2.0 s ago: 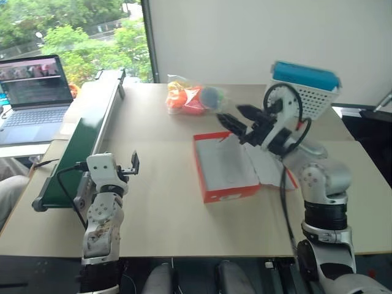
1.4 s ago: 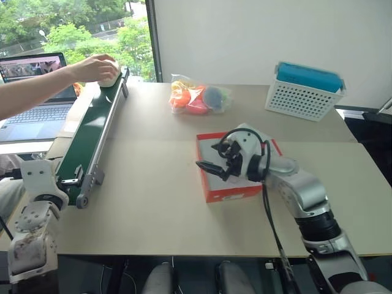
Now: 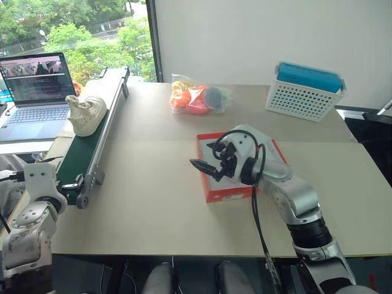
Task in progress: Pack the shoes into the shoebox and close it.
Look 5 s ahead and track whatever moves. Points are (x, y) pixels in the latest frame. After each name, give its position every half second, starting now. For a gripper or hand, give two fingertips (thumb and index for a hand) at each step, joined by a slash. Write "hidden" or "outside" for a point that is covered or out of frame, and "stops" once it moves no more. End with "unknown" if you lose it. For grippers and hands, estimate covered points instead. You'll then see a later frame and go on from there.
cream clog shoe: (88, 116) (78, 136) (69, 157) (70, 157) (153, 121) (174, 121) (181, 122) (182, 123) (237, 106) (241, 153) (242, 155)
left gripper: (49, 175)/(81, 175) (48, 174)/(80, 174) (51, 171)/(83, 172) (63, 165)/(86, 167) (142, 134)/(166, 135) (163, 134)/(185, 137) (170, 134)/(193, 139) (168, 134)/(194, 142) (175, 149)/(198, 162) (186, 168)/(204, 189) (186, 167)/(205, 187)
right gripper: (189, 160)/(206, 145) (191, 161)/(208, 146) (192, 160)/(209, 145) (195, 156)/(213, 142) (175, 119)/(183, 115) (177, 116)/(185, 113) (182, 116)/(188, 114) (186, 121)/(191, 119) (242, 102)/(247, 100) (241, 147)/(245, 142) (237, 145)/(241, 140)

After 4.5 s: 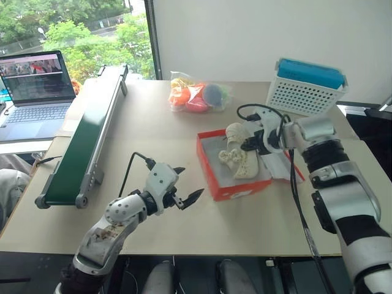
cream clog shoe: (241, 153) (242, 155) (243, 158) stops
cream clog shoe: hidden hidden hidden (7, 89) (89, 72) (107, 78) (99, 94) (91, 113) (81, 135) (72, 156) (75, 157)
left gripper: (186, 168)/(204, 189) (186, 167)/(205, 187) (187, 165)/(206, 185) (176, 157)/(198, 176) (92, 152)/(121, 155) (67, 160)/(99, 160) (66, 164)/(98, 164) (58, 158)/(91, 158) (30, 137)/(64, 137) (41, 151)/(69, 150) (56, 154)/(70, 153)
right gripper: (241, 147)/(245, 142) (237, 145)/(241, 140) (233, 143)/(237, 138) (220, 124)/(226, 120) (200, 143)/(213, 132) (187, 175)/(198, 157) (186, 183)/(195, 161) (186, 183)/(195, 161) (183, 181)/(194, 160) (184, 179)/(195, 159) (186, 173)/(198, 153)
human hand: outside outside outside (2, 89)/(10, 85) (87, 66)/(96, 67) (11, 101)/(21, 95) outside outside outside outside outside

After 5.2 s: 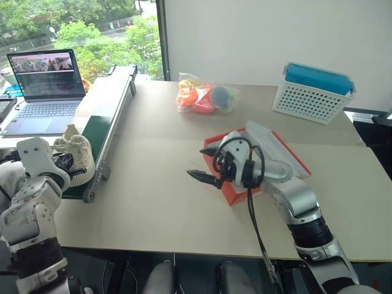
cream clog shoe: (76, 158) (101, 156) (131, 154) (158, 152) (168, 153) (169, 152) (168, 153) (178, 151) (189, 146) (195, 140) (196, 135)
left gripper: (61, 156)/(71, 154) (81, 148)/(89, 147) (102, 140)/(110, 139) (135, 151)/(148, 152) (145, 142)/(166, 146) (156, 147)/(168, 152) (157, 148)/(163, 150) (167, 149)/(172, 150) (178, 146)/(183, 147) (183, 139)/(189, 141) (184, 137)/(190, 139)
right gripper: (186, 171)/(199, 151) (188, 163)/(203, 146) (190, 155)/(206, 140) (191, 154)/(208, 140) (194, 151)/(211, 138) (197, 148)/(215, 136) (197, 147)/(215, 136) (198, 139)/(209, 133) (194, 140)/(202, 138) (192, 148)/(200, 146) (199, 142)/(205, 140)

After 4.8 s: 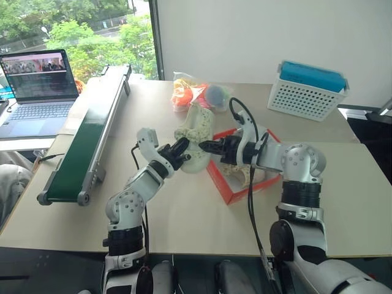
cream clog shoe: (195, 138) (197, 131) (230, 119) (238, 154) (233, 164) (229, 173) (225, 176) (228, 170) stops
red shoebox with hinged lid: (247, 162) (247, 162) (247, 162) (247, 162) (248, 162) (244, 167) (240, 169) (242, 164) stops
left gripper: (183, 138)/(189, 140) (186, 135)/(192, 136) (186, 168)/(199, 180) (189, 170)/(203, 183) (190, 173)/(204, 186) (192, 174)/(206, 187) (194, 173)/(208, 187) (192, 170)/(206, 184) (188, 166)/(200, 180) stops
right gripper: (198, 145)/(205, 143) (200, 138)/(206, 136) (235, 125)/(240, 122) (243, 153)/(246, 149) (237, 164)/(241, 159) (233, 173)/(236, 167) (228, 171)/(232, 166) (234, 151)/(238, 146) (271, 157)/(276, 154) (283, 167)/(283, 159) (293, 176)/(289, 166)

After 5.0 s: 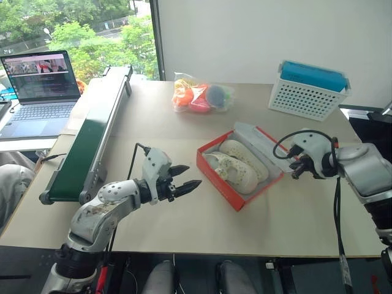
cream clog shoe: (244, 161) (240, 164) (235, 166) (237, 167) (236, 167) (236, 167) (233, 166) (227, 167) (214, 166) stops
cream clog shoe: (230, 171) (224, 171) (218, 171) (219, 172) (218, 172) (221, 174) (218, 174) (211, 174) (197, 172) stops
red shoebox with hinged lid: (244, 165) (240, 166) (237, 168) (239, 169) (238, 169) (238, 168) (235, 168) (228, 168) (217, 168) stops
left gripper: (190, 167)/(202, 180) (189, 165)/(201, 179) (188, 164)/(200, 178) (182, 161)/(194, 176) (181, 160)/(194, 175) (179, 157)/(192, 173) (181, 155)/(192, 170) (180, 155)/(192, 171) (179, 155)/(192, 171) (181, 157)/(193, 173) (183, 159)/(194, 175)
right gripper: (293, 176)/(289, 166) (286, 185)/(279, 175) (278, 193)/(269, 185) (272, 193)/(274, 190) (268, 194)/(274, 186) (283, 194)/(284, 182) (288, 177)/(300, 168) (272, 189)/(279, 179) (255, 191)/(261, 181) (277, 187)/(290, 177) (249, 206)/(263, 194)

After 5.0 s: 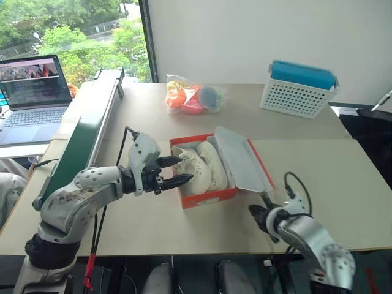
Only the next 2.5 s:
red shoebox with hinged lid: (216, 167) (224, 163) (222, 156) (206, 168) stops
left gripper: (183, 159)/(194, 175) (181, 156)/(193, 172) (180, 153)/(192, 169) (169, 152)/(183, 166) (149, 160)/(165, 170) (121, 159)/(140, 162)
right gripper: (249, 206)/(263, 194) (257, 191)/(274, 179) (266, 153)/(285, 153) (196, 154)/(204, 152) (202, 161)/(209, 165) (260, 152)/(256, 144)

